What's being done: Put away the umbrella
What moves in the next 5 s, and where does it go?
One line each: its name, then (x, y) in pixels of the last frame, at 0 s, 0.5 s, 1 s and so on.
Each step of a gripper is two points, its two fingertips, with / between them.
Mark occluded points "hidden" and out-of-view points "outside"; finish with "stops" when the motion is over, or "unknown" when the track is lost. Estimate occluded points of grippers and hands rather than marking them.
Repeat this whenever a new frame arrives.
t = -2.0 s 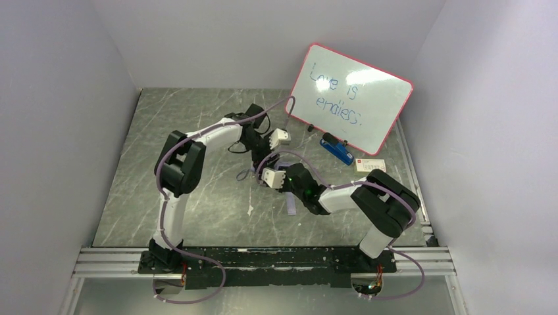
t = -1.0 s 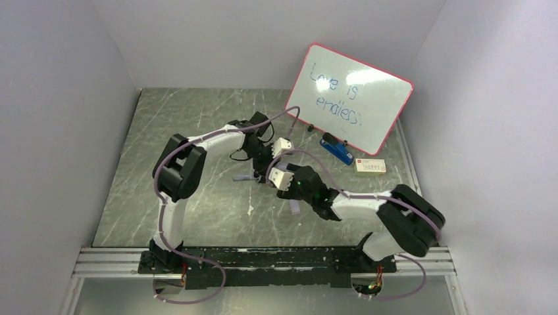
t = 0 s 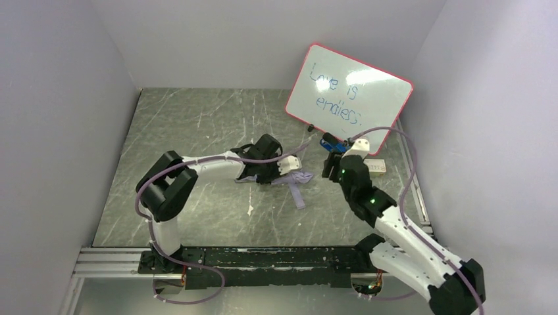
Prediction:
robot's left gripper: (271, 173)/(272, 178) (274, 173)/(275, 178) (277, 174)/(277, 179) (276, 175)/(277, 180) (277, 176)/(277, 180) (276, 176)/(276, 181) (270, 172)/(271, 187) (223, 150)/(231, 163) (256, 142)/(260, 156) (274, 161)/(276, 175) (274, 165)/(275, 176)
robot's right gripper: (327, 160)/(343, 163) (308, 161)/(325, 158) (297, 159)/(309, 146) (298, 171)/(303, 156) (294, 180)/(297, 168) stops

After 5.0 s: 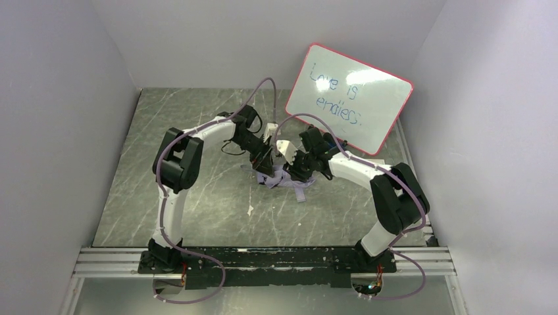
robot's left gripper: (274, 166)/(275, 176) (275, 168)/(275, 179) (278, 172)/(279, 182) (281, 173)/(282, 184) stops
robot's right gripper: (294, 178)/(297, 170) (293, 179)/(296, 170) (292, 178)/(294, 170) (292, 178)/(294, 170) (292, 178)/(294, 170) (292, 179)/(294, 170) (291, 181)/(296, 169) (301, 161)/(315, 155) (313, 190)/(323, 197) (310, 194)/(317, 204) (304, 187)/(310, 197)

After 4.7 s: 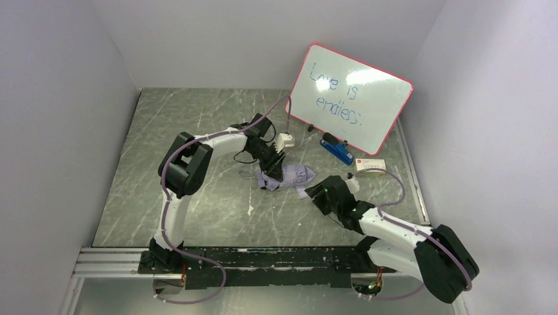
robot's right gripper: (307, 190)/(314, 200) (301, 185)/(306, 195) (297, 184)/(302, 191) (301, 185)/(305, 190) (299, 182)/(303, 186) (295, 188)/(299, 190) (294, 186)/(297, 189) (299, 186)/(300, 188) (304, 194)/(304, 194) (302, 198)/(302, 198) (303, 184)/(310, 188)

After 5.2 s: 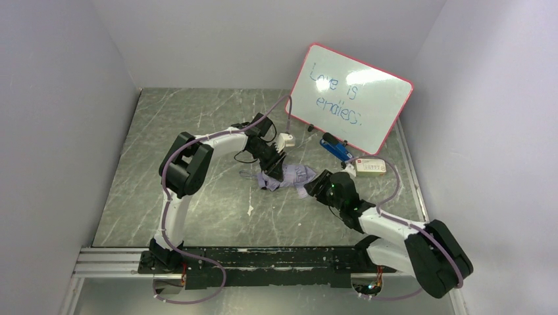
robot's right gripper: (306, 185)/(315, 190) (302, 183)/(309, 185) (296, 185)/(301, 188) (295, 186)/(300, 189) (289, 188)/(293, 193) (296, 184)/(301, 191) (296, 190)/(301, 198) (290, 186)/(293, 193) (296, 185)/(305, 191) (293, 186)/(305, 187) (294, 186)/(300, 186)

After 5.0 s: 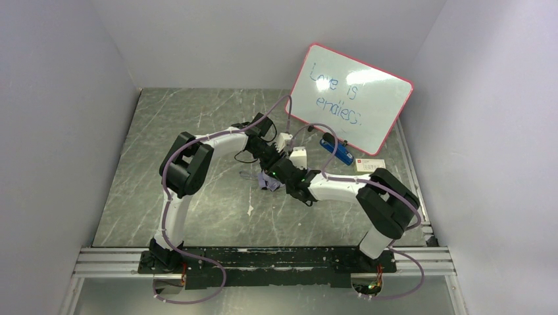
robot's right gripper: (294, 186)/(299, 186) (296, 187)/(296, 187) (298, 191)/(311, 191) (298, 192)/(314, 191) (297, 190)/(304, 189) (301, 189)/(302, 189) (299, 191)/(299, 191) (294, 202)/(294, 202) (299, 200)/(299, 200) (303, 208)/(313, 212) (304, 204)/(310, 214)

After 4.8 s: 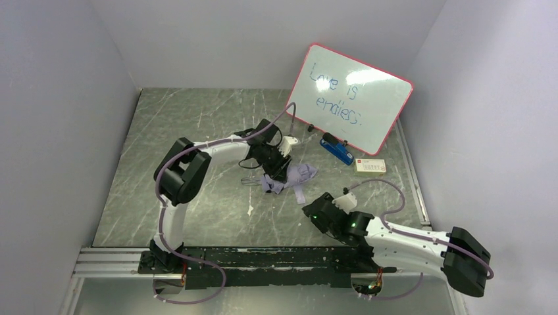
robot's right gripper: (304, 207)/(312, 216) (304, 197)/(306, 206) (309, 184)/(310, 193) (300, 181)/(302, 190) (298, 174)/(301, 183) (292, 171)/(296, 178) (292, 169)/(299, 174) (293, 168)/(301, 173) (290, 174)/(296, 179) (297, 173)/(303, 179) (302, 180)/(306, 184)

